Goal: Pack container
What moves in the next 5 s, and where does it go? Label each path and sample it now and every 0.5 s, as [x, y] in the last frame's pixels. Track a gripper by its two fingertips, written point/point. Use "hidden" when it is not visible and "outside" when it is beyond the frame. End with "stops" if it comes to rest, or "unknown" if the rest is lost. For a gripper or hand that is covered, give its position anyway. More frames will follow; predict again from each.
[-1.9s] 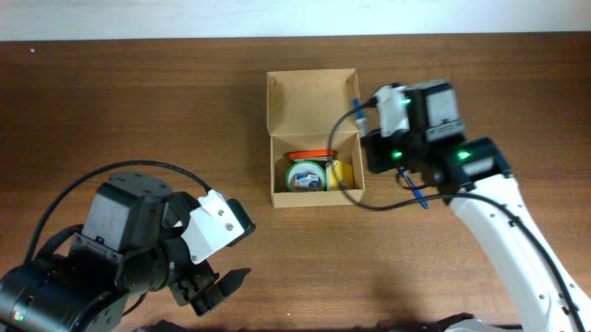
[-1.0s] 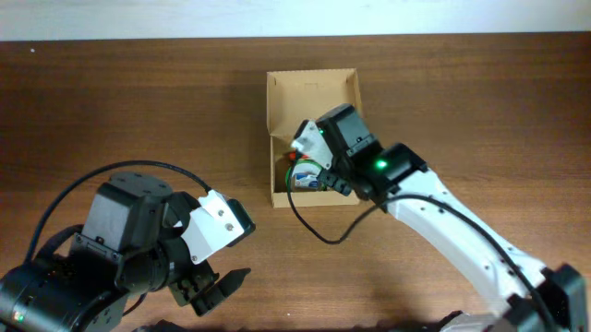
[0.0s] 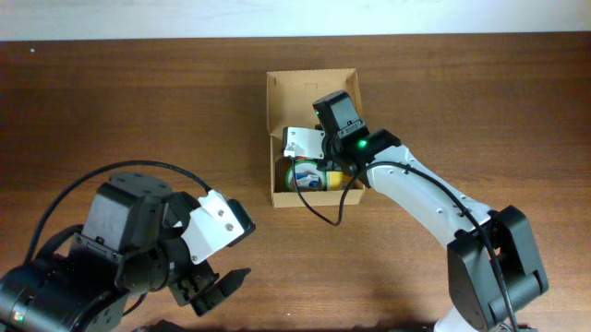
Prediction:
blue pen: hidden [411, 183] [411, 183] [411, 183] [411, 183] [413, 185] [415, 187] [412, 156] hidden hidden hidden
robot's right gripper: [320, 147]/[321, 134] [332, 128]/[343, 111] [431, 147]/[453, 144] [401, 169]/[416, 164] [397, 171]/[410, 167] [396, 170]/[408, 165] [400, 172]/[401, 172] [414, 134]/[414, 134] [311, 151]/[311, 150] [291, 155]/[291, 154] [298, 151]/[298, 150]

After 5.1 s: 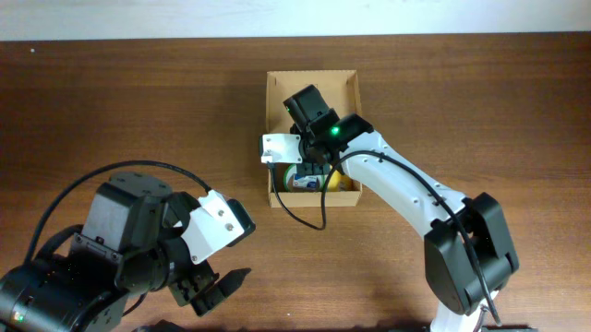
cardboard box with hinged lid: [314, 138] [314, 138] [314, 138] [314, 138] [314, 138] [314, 138] [314, 138] [314, 138] [314, 137] [314, 144] [316, 170]
robot's left gripper: [213, 218]/[248, 272] [213, 218]/[248, 272] [213, 218]/[247, 272] [213, 218]/[247, 272] [250, 175]/[281, 234] [212, 78]/[255, 96] [229, 96]/[235, 97] [252, 103]/[252, 103] [276, 103]/[276, 103] [277, 81]/[277, 81] [300, 115]/[300, 115]
robot's right gripper: [297, 153]/[297, 153] [297, 156]/[298, 144] [364, 143]/[364, 143] [395, 184]/[395, 184] [390, 187]/[390, 187] [358, 146]/[358, 146] [388, 97]/[388, 97] [381, 102]/[381, 102] [355, 106]/[355, 106] [351, 81]/[351, 81] [348, 139]/[348, 139]

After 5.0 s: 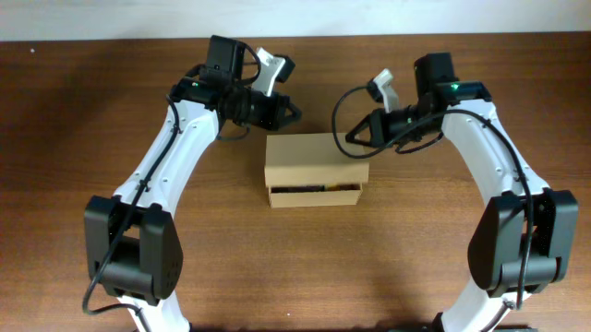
robot's left gripper: [300, 115]/[300, 115] [297, 129]/[297, 129] [292, 181]/[292, 181] [290, 194]/[290, 194] [271, 189]/[271, 189] [224, 204]/[270, 231] [201, 213]/[251, 238] [172, 227]/[224, 245] [192, 221]/[237, 236] stops
robot's right gripper: [348, 139]/[348, 139] [359, 149]/[359, 149] [354, 178]/[354, 178] [355, 188]/[355, 188] [366, 198]/[366, 198] [383, 252]/[423, 223] [383, 252]/[423, 223] [382, 252]/[423, 223] [382, 251]/[423, 223] [382, 251]/[423, 223] [399, 248]/[446, 223]

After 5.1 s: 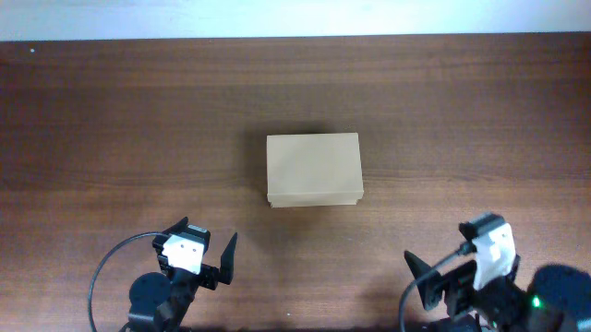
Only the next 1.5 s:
robot's right gripper: [406, 252]/[456, 226] [374, 248]/[414, 225] [370, 248]/[408, 227] unknown

